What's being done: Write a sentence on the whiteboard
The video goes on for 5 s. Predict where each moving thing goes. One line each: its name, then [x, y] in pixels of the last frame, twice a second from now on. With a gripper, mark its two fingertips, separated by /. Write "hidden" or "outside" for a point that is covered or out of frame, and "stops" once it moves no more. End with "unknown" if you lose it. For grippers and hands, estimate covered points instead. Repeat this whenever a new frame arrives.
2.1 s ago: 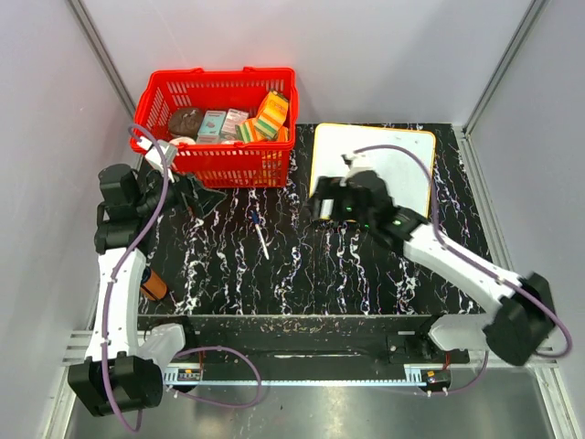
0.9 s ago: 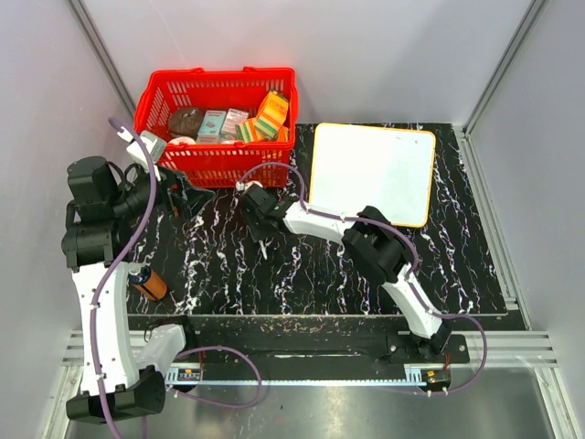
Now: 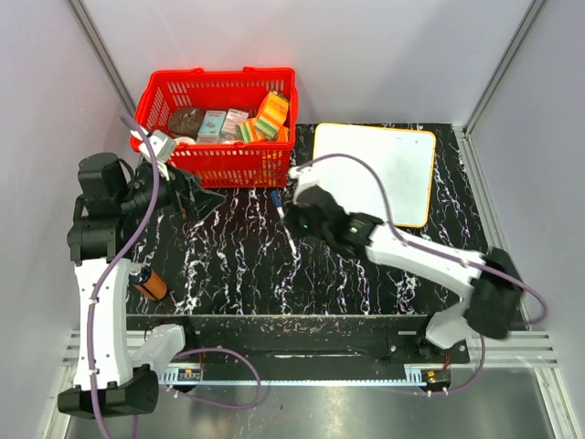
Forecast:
white marker with blue cap: [283, 221] [322, 199] [328, 171] [329, 165] [308, 163] [266, 186] [264, 212] [266, 213] stops
robot's left gripper: [202, 179]/[224, 195] [262, 176]/[276, 193] [317, 200]/[322, 215] [326, 205]/[328, 211] [306, 203]/[306, 203] [260, 228]/[260, 229] [260, 247]/[260, 248] [262, 248]/[262, 249] stops
robot's right gripper: [286, 220]/[286, 220] [326, 199]/[326, 199] [332, 173]/[332, 173] [331, 174]/[331, 174] [318, 185]/[332, 186] [292, 208]/[309, 186] [263, 224]/[264, 210] [263, 223]/[261, 213] [262, 218]/[260, 211] [260, 224]/[258, 216] [258, 221]/[258, 217]

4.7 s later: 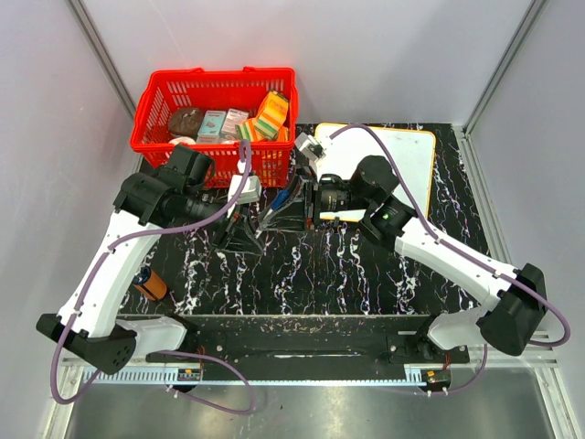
white marker with blue cap: [271, 213] [269, 214] [273, 227] [332, 211] [367, 202] [390, 201] [398, 203] [400, 204] [401, 207] [402, 210] [403, 213]
robot's left gripper: [265, 249]/[265, 250] [263, 253]/[263, 254] [263, 232]/[263, 260] [265, 216]/[272, 238] [294, 222]/[305, 235] [305, 202]/[320, 214] [311, 188]/[328, 198] [320, 194]/[328, 199] [329, 205]/[329, 205] [315, 206]/[315, 206] [306, 210]/[306, 210]
robot's right gripper: [260, 224]/[258, 217] [257, 223]/[256, 219] [264, 231]/[264, 229] [326, 206]/[329, 205] [364, 196]/[367, 195] [386, 197]/[389, 196] [394, 198]/[397, 197] [395, 198]/[398, 198] [398, 201]/[401, 200] [397, 204]/[400, 204] [397, 208]/[401, 208]

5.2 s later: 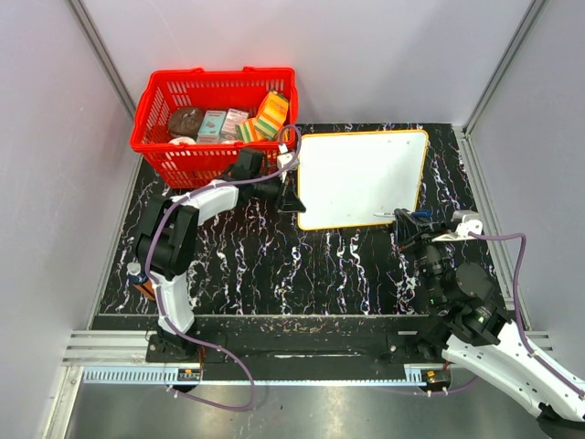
white marker with blue cap: [403, 214] [403, 216] [402, 217] [403, 217] [405, 217] [405, 217] [384, 219] stops
yellow-framed whiteboard: [360, 179] [366, 186] [367, 224] [367, 240] [367, 241] [367, 241] [367, 241] [367, 241] [365, 241] stops
robot's left gripper: [305, 211]/[305, 211] [308, 217]/[308, 217] [305, 246]/[305, 246] [304, 256]/[304, 256] [299, 252]/[303, 257] [282, 226]/[289, 237] [285, 212]/[293, 223] [303, 207]/[309, 217] [317, 208]/[318, 211] [315, 216]/[315, 216] [306, 217]/[306, 217]
robot's right gripper: [398, 209]/[401, 209] [398, 211]/[401, 210] [398, 211]/[401, 211] [398, 212]/[401, 211] [400, 212]/[403, 212] [401, 212]/[404, 212] [380, 214]/[383, 214] stops

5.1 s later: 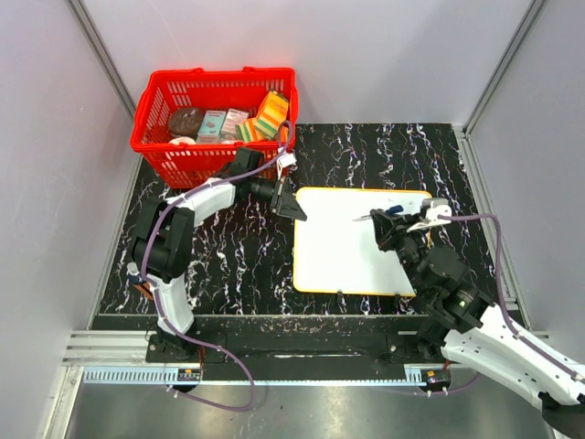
white marker with blue cap: [378, 214] [356, 206] [340, 198] [338, 191] [333, 180] [327, 180] [318, 190] [315, 194] stops
yellow-framed whiteboard: [361, 241] [356, 239] [349, 234] stops
robot's left gripper: [306, 217]/[306, 217] [298, 218]/[298, 218] [292, 216]/[292, 216] stops
robot's right gripper: [373, 210]/[376, 209] [346, 202]/[349, 201] [335, 194]/[339, 193] [336, 192]/[339, 190] [326, 174]/[329, 172] [327, 170]/[330, 169] [309, 186]/[312, 184] [308, 191]/[312, 190] [310, 190]/[313, 188] [307, 188]/[311, 186] [308, 193]/[312, 192]

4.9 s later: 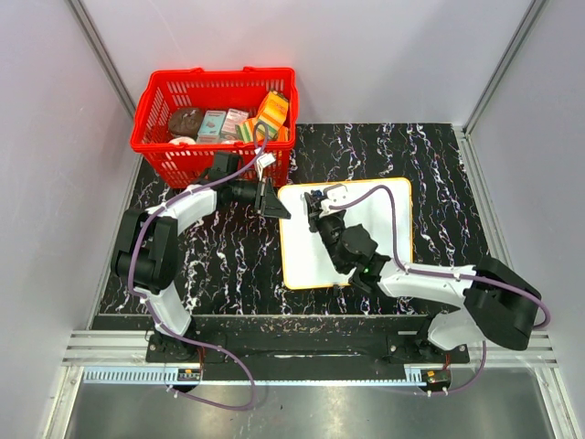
robot's right gripper: [308, 192]/[312, 191] [307, 201]/[310, 200] [310, 196]/[314, 195] [302, 186]/[305, 185] [313, 183]/[317, 182] [311, 185]/[315, 183] [309, 187]/[313, 186] [311, 185]/[314, 184] [317, 183]/[321, 182] [320, 188]/[323, 187] [313, 190]/[316, 189]

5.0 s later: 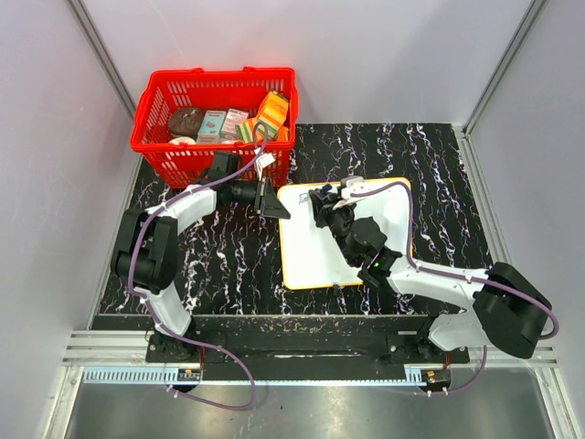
white marker with blue cap: [315, 196] [317, 195] [322, 198] [319, 201] [322, 202] [328, 199] [326, 197] stops
robot's right gripper: [313, 190]/[316, 189] [316, 190]/[319, 189] [321, 193]/[324, 192] [314, 196]/[317, 195] [320, 198]/[323, 197] [327, 193]/[330, 193] [323, 192]/[326, 191] [325, 191]/[328, 190] [330, 187]/[333, 186] [325, 185]/[329, 184] [322, 189]/[325, 189]

